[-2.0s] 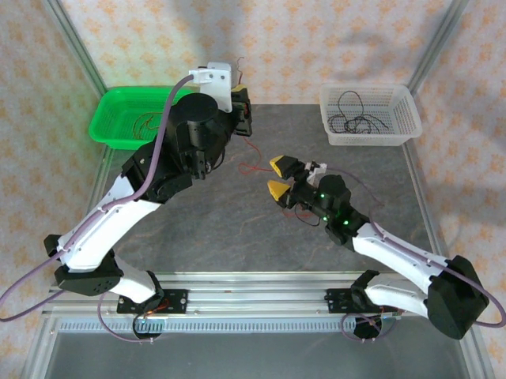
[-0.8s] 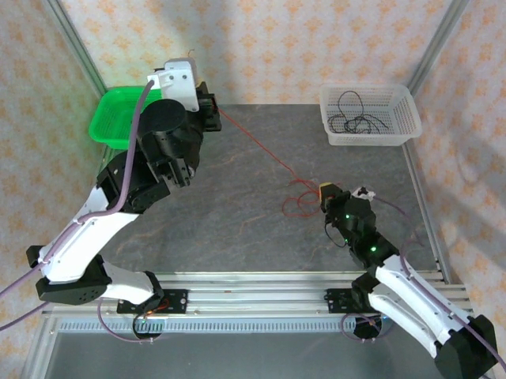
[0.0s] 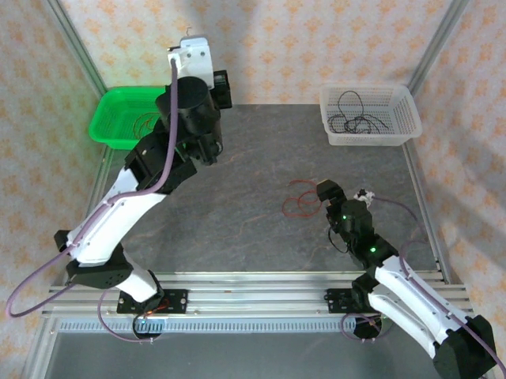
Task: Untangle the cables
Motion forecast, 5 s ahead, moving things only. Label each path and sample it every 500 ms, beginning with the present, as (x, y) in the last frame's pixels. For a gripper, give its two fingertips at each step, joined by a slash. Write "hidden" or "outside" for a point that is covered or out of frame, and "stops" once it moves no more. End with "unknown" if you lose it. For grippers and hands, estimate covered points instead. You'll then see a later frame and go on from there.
red cable: (212, 111) (232, 112) (189, 92) (177, 87) (172, 100) (168, 117) (167, 123) stops
robot's left gripper: (195, 60)/(195, 60) (191, 32)/(191, 32) (176, 9)/(176, 9) outside (125, 16)/(125, 16) (145, 83)/(145, 83) (148, 113)/(149, 112) (145, 126)/(163, 114) (130, 105)/(155, 94) (124, 84)/(154, 75) (137, 75)/(170, 65)
robot's right gripper: (322, 184)/(331, 203) (313, 188)/(328, 205) (314, 188)/(330, 203) (313, 188)/(330, 204) (313, 190)/(330, 206) (311, 193)/(329, 208) (312, 195)/(330, 211) (307, 198)/(326, 213) (302, 186)/(324, 197) (308, 191)/(325, 192) (313, 188)/(323, 189)

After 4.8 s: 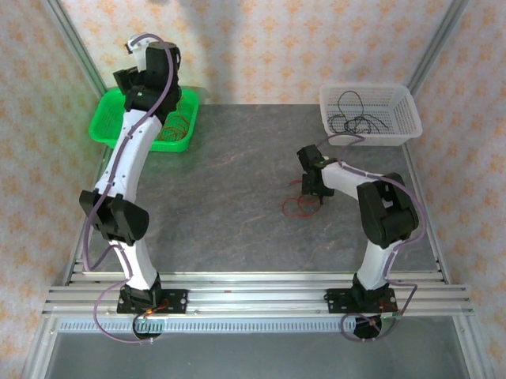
red cable: (302, 200) (304, 198) (300, 196) (286, 191) (268, 192) (261, 187) (264, 176) (266, 164) (261, 159) (255, 151) (251, 141)
robot's left gripper: (121, 75)/(153, 63) (160, 82)/(193, 75) (203, 124)/(230, 123) (240, 157)/(259, 163) (263, 164)/(281, 174) (260, 154)/(280, 163) (274, 153)/(274, 153) (267, 127)/(267, 127) (260, 105)/(260, 105) (259, 99)/(259, 99) (250, 89)/(250, 89)
robot's right gripper: (311, 189)/(326, 189) (320, 188)/(321, 188) (318, 187)/(318, 187) (303, 174)/(303, 174) (285, 172)/(285, 172) (278, 173)/(278, 173) (277, 174)/(277, 174) (270, 176)/(280, 181) (273, 188)/(284, 194) (261, 191)/(273, 198) (275, 189)/(275, 189)

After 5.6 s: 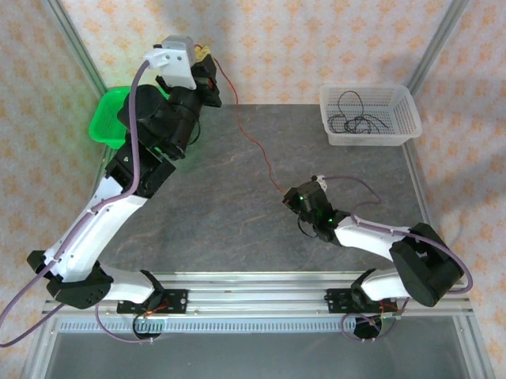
red cable: (246, 129) (243, 124) (202, 113) (173, 91) (180, 90) (158, 82) (159, 95) (160, 108) (161, 121) (161, 126) (161, 126)
robot's left gripper: (204, 49)/(204, 49) (193, 35)/(193, 35) (170, 13)/(170, 13) outside outside outside (101, 5)/(101, 5) (132, 89)/(132, 89) (132, 99)/(132, 99) (135, 119)/(156, 111) (118, 96)/(146, 84)
robot's right gripper: (289, 193)/(289, 193) (289, 187)/(297, 194) (290, 186)/(304, 197) (292, 191)/(307, 201) (293, 194)/(308, 205) (291, 193)/(307, 203) (281, 196)/(298, 206) (280, 199)/(296, 208) (285, 202)/(301, 211) (286, 203)/(302, 212) (288, 201)/(306, 210)

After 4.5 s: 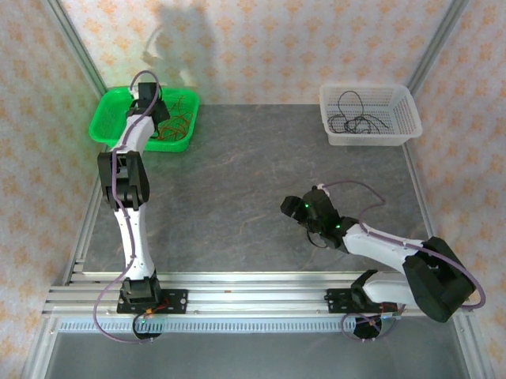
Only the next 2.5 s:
robot's left gripper: (135, 119)/(156, 111) (119, 96)/(146, 84) (117, 130)/(147, 118) (127, 193)/(154, 181) (135, 174)/(163, 166) (143, 175)/(170, 170)
robot's right gripper: (286, 203)/(302, 212) (288, 201)/(305, 210) (327, 173)/(347, 181) (349, 180)/(370, 188) (347, 174)/(370, 181) (344, 169)/(370, 176)

